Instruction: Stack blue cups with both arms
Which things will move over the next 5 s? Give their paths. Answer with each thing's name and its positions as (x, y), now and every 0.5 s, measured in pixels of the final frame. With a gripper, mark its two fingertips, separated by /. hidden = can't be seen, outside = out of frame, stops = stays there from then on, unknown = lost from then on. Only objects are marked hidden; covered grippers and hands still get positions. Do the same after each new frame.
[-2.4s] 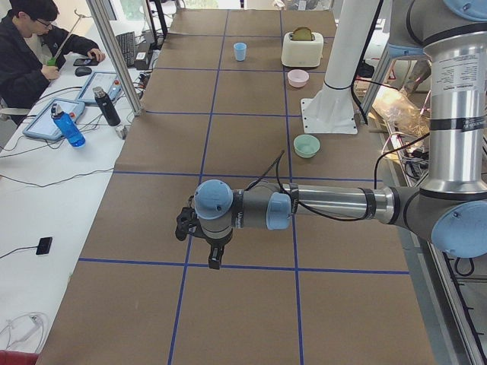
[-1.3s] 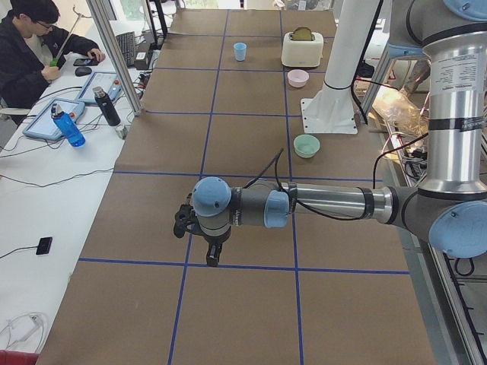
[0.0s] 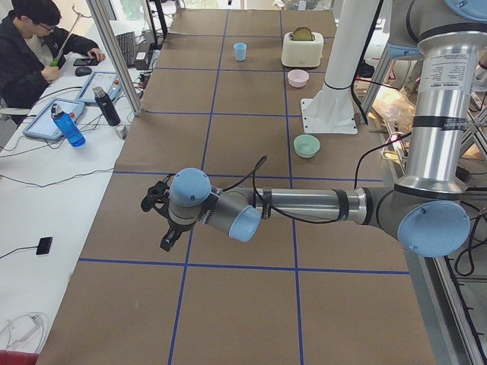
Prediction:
light blue cup: hidden hidden hidden (207, 198) (207, 198) (207, 198) (211, 159) (221, 127) (238, 105) stops
robot's left gripper: (169, 244)/(186, 220) (177, 233)/(189, 210) (188, 228)/(194, 205) (195, 210)/(200, 194) (200, 208)/(205, 194) (204, 204)/(206, 199) (206, 165)/(206, 164) (224, 123)/(224, 123) (238, 107)/(238, 107) stops
robot's right gripper: (226, 5)/outside (225, 10)/(222, 3) (226, 10)/(223, 4) (227, 11)/(224, 4) (228, 12)/(224, 6) (228, 14)/(225, 8) (228, 14)/(225, 8) (230, 14)/(227, 8) stops

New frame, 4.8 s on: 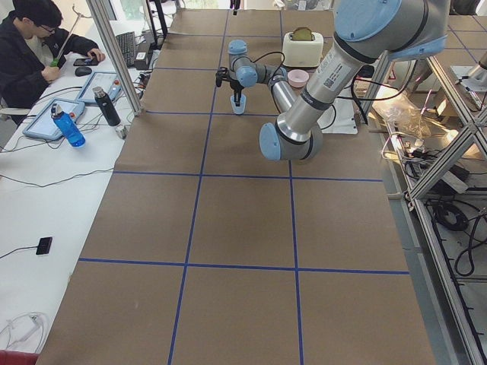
light blue cup: hidden hidden hidden (240, 52) (240, 52) (240, 52) (240, 52) (240, 52) (237, 52) (231, 52) (226, 60)
robot's left gripper: (237, 108)/(237, 107) (236, 108)/(237, 105) (222, 110)/(226, 98) (188, 151)/(198, 136) (168, 222)/(182, 201) (176, 273)/(189, 246) (182, 282)/(195, 255) (184, 284)/(197, 256) (185, 285)/(198, 257) (190, 287)/(201, 259) (197, 288)/(205, 259)
robot's right gripper: (232, 14)/(229, 7) (232, 14)/(229, 8) (232, 14)/(229, 8) (230, 15)/(228, 10) (226, 24)/(225, 18) (228, 34)/(226, 26) (236, 44)/(233, 37) (241, 46)/(238, 40) (239, 45)/(239, 44) (232, 45)/(232, 45) (220, 49)/(220, 48)

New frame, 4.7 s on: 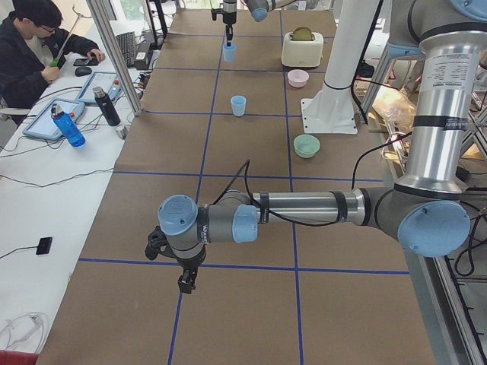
light blue cup: (229, 52) (223, 64) (229, 76) (236, 87) (240, 95) (240, 97) (239, 99) stops
robot's left gripper: (192, 287)/(202, 259) (198, 288)/(206, 259) (199, 289)/(207, 260) (199, 289)/(207, 260) (199, 290)/(208, 261) (200, 290)/(208, 261) (200, 290)/(208, 261) (200, 290)/(208, 261) (202, 291)/(210, 262) (206, 293)/(214, 264) (211, 289)/(219, 260)
robot's right gripper: (227, 45)/(227, 45) (221, 56)/(221, 55) (233, 78)/(233, 78) (239, 85)/(239, 85) (240, 87)/(240, 87) (239, 89)/(239, 88) (238, 90)/(238, 89) (234, 91)/(235, 86) (216, 67)/(216, 58) (209, 32)/(206, 24) (226, 15)/(224, 7)

